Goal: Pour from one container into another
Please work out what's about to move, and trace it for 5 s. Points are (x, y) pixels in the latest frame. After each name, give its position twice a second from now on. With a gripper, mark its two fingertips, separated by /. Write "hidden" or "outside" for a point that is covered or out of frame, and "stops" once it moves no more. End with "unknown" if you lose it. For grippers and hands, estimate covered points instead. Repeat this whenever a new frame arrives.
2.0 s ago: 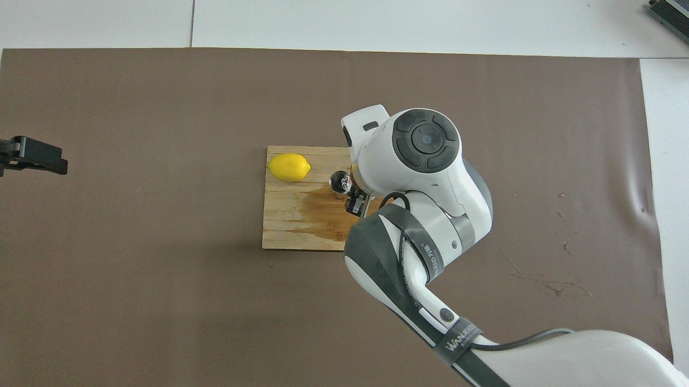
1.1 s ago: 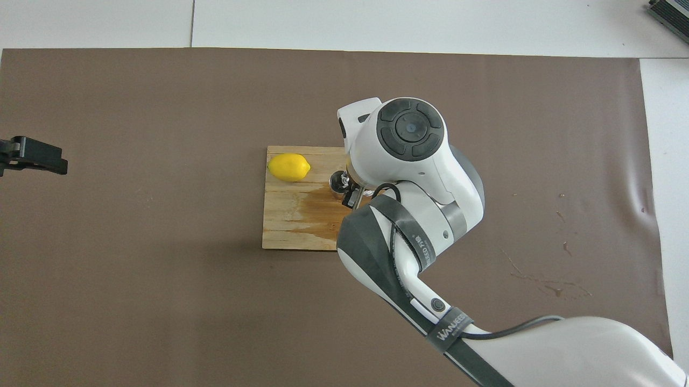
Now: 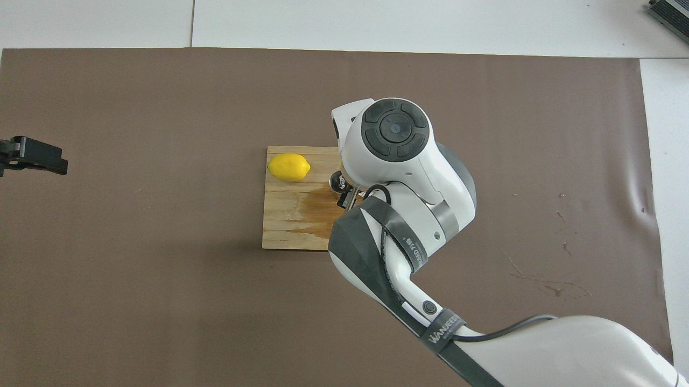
small clear glass: (347, 178) hidden hidden hidden hidden hidden hidden (381, 145) (451, 121) (499, 133) (518, 160)
robot's right gripper: (361, 168)/(351, 188) (360, 164)/(349, 184) (358, 165)/(347, 186) (358, 167)/(348, 187) (358, 167)/(349, 187) (359, 167)/(349, 187) (358, 160)/(348, 181) (384, 134)/(376, 157) (454, 106)/(450, 129) (504, 126)/(503, 147) (517, 149)/(513, 168)

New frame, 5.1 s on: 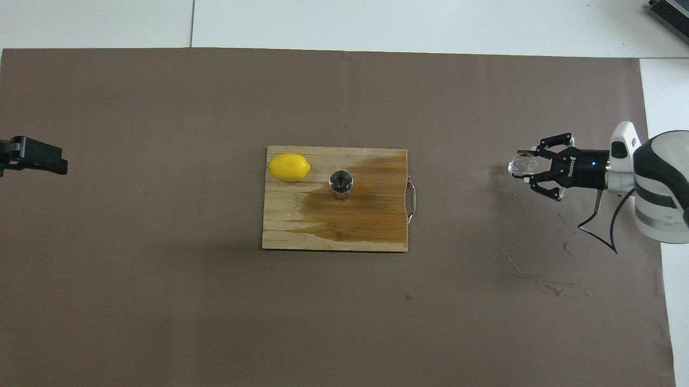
small clear glass: (522, 167) (523, 178) (522, 184) (523, 189) (523, 195) stops
robot's right gripper: (518, 153)/(513, 172) (523, 165)/(518, 183) (516, 172)/(512, 191) (521, 177)/(518, 196) (519, 182)/(517, 201) (529, 170)/(524, 206) (556, 136)/(546, 175) (563, 116)/(544, 146) (586, 129)/(546, 145) (630, 172)/(575, 172) (665, 184)/(607, 178)

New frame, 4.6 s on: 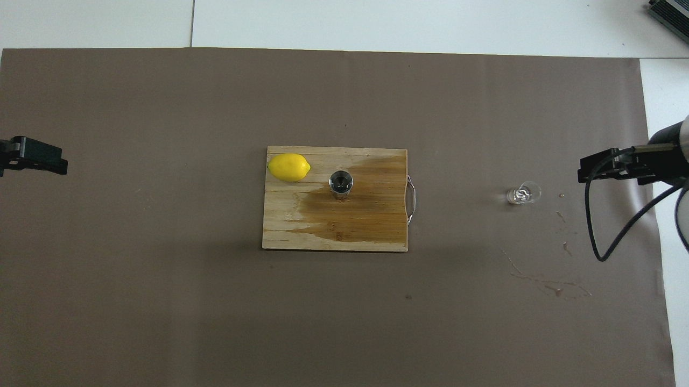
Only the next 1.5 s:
robot's right gripper: (639, 177)/(583, 175) (671, 183)/(613, 177) outside/(635, 188) outside/(634, 199)

